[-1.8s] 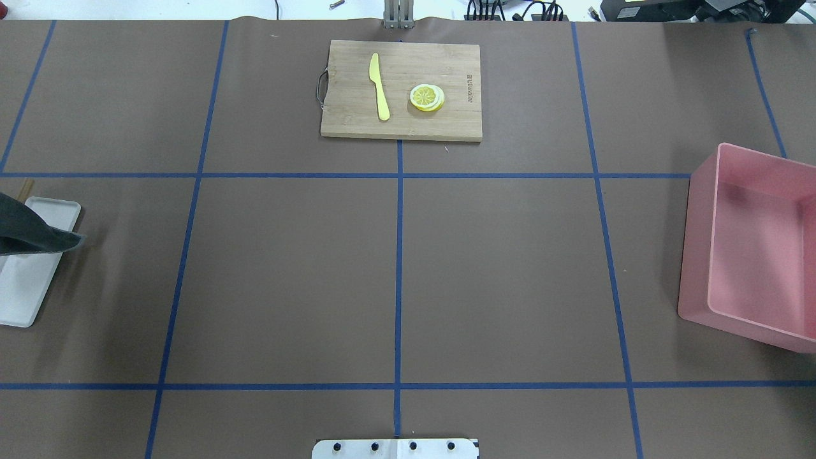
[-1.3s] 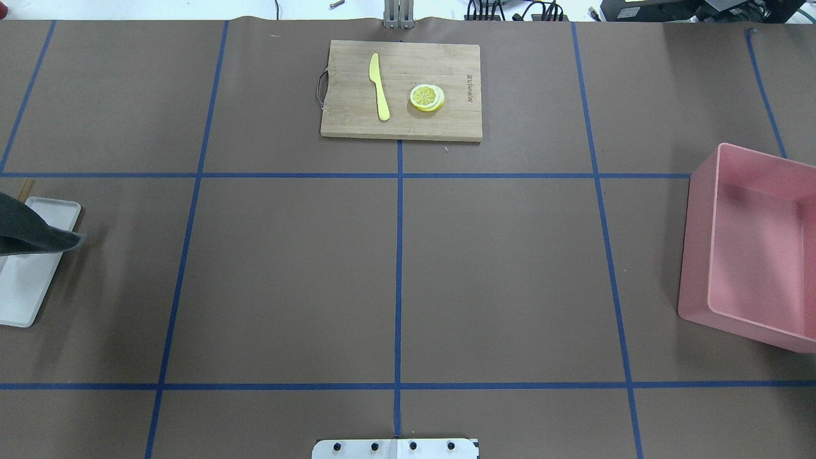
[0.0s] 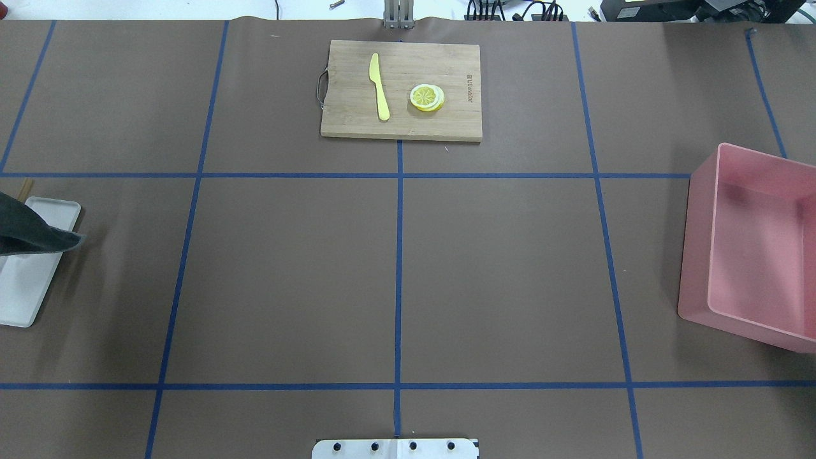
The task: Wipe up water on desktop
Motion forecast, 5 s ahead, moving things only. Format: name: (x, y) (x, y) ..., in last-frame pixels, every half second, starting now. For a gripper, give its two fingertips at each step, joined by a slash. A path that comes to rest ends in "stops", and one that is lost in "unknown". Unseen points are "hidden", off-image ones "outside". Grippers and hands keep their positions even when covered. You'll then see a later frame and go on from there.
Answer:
dark gray cloth: (23, 229) (23, 229) (23, 229) (23, 229) (25, 227) (25, 228) (24, 224) (24, 205) (27, 169) (45, 129) (77, 111)
robot's left gripper: outside outside outside outside outside outside outside outside outside (23, 102)/(25, 101) (58, 76)/(60, 75)
robot's right gripper: outside outside outside outside outside outside outside outside outside (815, 162)/outside (700, 139)/(741, 122)

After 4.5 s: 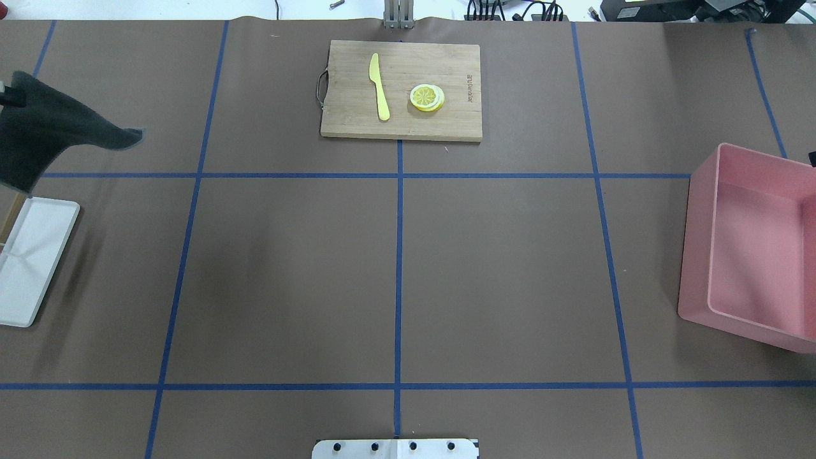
dark gray cloth: (47, 126) (80, 109) (143, 108) (216, 114) (296, 144) (327, 169) (336, 186) (345, 204) (341, 200) (345, 198) (350, 195)
robot's left gripper: (26, 99)/(28, 98) (60, 75)/(62, 73) (101, 60)/(103, 58) (205, 77)/(207, 75) (283, 103)/(285, 101) (319, 134)/(321, 132) (339, 161)/(341, 160) (347, 163)/(349, 161) (339, 163)/(342, 162) (346, 161)/(349, 159) (358, 155)/(360, 153)
robot's right gripper: (807, 160)/outside (689, 139)/(730, 121) (559, 147)/(604, 133) (469, 161)/(517, 145) (421, 184)/(472, 162) (408, 195)/(454, 157) (409, 201)/(452, 158) (406, 211)/(449, 168) (404, 213)/(447, 171) (403, 216)/(445, 174) (401, 221)/(443, 178)

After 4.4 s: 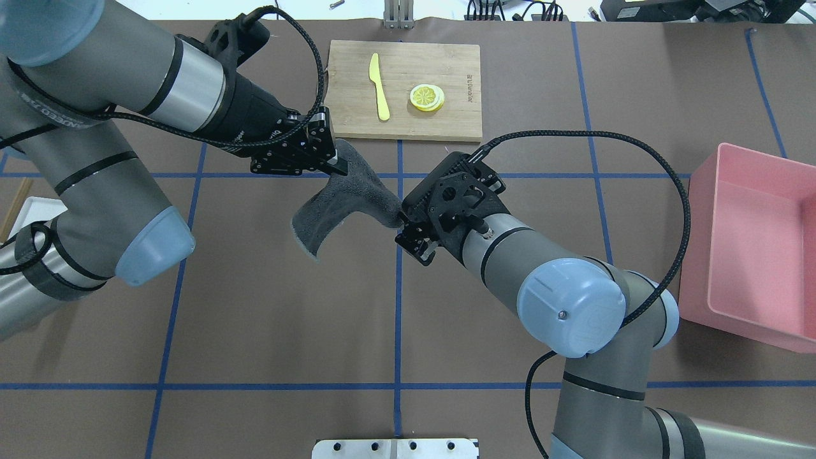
dark gray cloth: (344, 199) (349, 196) (353, 193) (364, 187) (374, 183) (375, 183) (375, 183) (374, 182) (374, 181) (374, 194) (392, 212)
robot's left gripper: (344, 161)/(347, 160) (356, 156)/(358, 155) (363, 153)/(366, 151) (371, 148)/(374, 146) (377, 143)/(380, 141) (378, 143)/(381, 141) (378, 143)/(381, 141) (377, 142)/(380, 140) (375, 141)/(378, 139) (355, 129)/(368, 121) (274, 104)/(320, 74)
robot's right gripper: (403, 216)/(446, 173) (402, 219)/(444, 177) (400, 223)/(442, 181) (398, 223)/(440, 180) (398, 222)/(440, 180) (400, 217)/(436, 181) (402, 216)/(438, 180) (411, 202)/(432, 180) (420, 189)/(422, 188) (421, 187)/(422, 185) (424, 181)/(425, 180)

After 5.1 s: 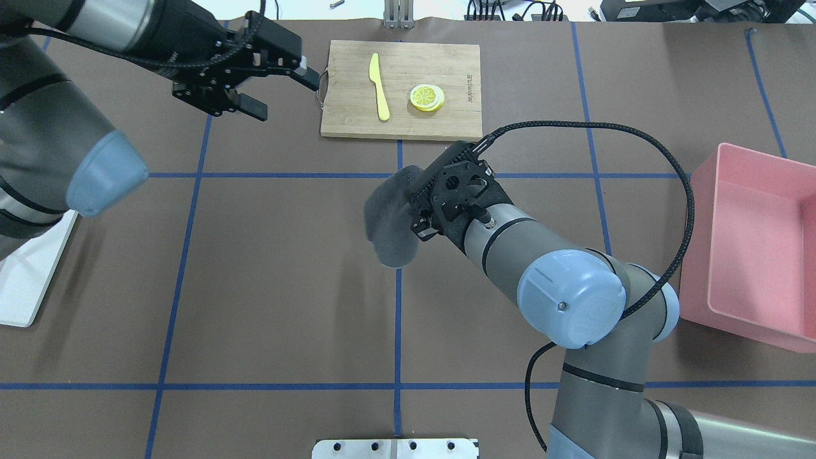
dark gray cloth: (396, 215) (412, 208) (428, 200) (444, 192) (477, 190) (503, 194) (525, 194) (516, 193) (507, 192) (440, 199) hidden
robot's left gripper: (254, 95)/(300, 64) (168, 26)/(210, 5) outside outside outside outside stops
robot's right gripper: (425, 180)/(427, 178) (440, 166)/(441, 165) (448, 162)/(450, 160) (467, 162)/(469, 161) (503, 169)/(505, 169) (539, 184)/(541, 184) (596, 172)/(598, 171) (625, 172)/(626, 171) (531, 191)/(532, 191) (416, 211)/(418, 212) (370, 213)/(372, 213)

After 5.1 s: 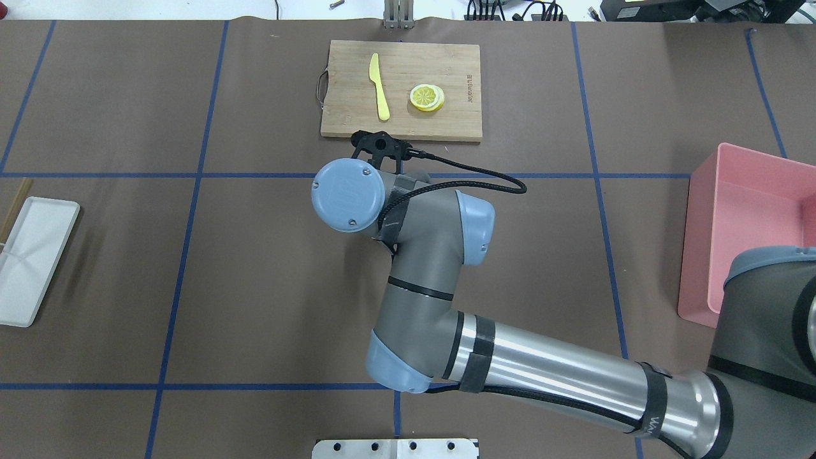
dark gray cloth: hidden hidden hidden (553, 201) (499, 212) (438, 225) (451, 233) (534, 240) (579, 235) (576, 235) hidden
robot's right gripper: (382, 212)/(383, 212) (503, 203)/(504, 203) (613, 204)/(615, 203) (583, 211)/(585, 211) (454, 228)/(455, 228) (393, 241)/(395, 241) (493, 248)/(495, 248) (600, 247)/(602, 247) (653, 243)/(655, 243) (541, 254)/(543, 254) (423, 262)/(424, 262)

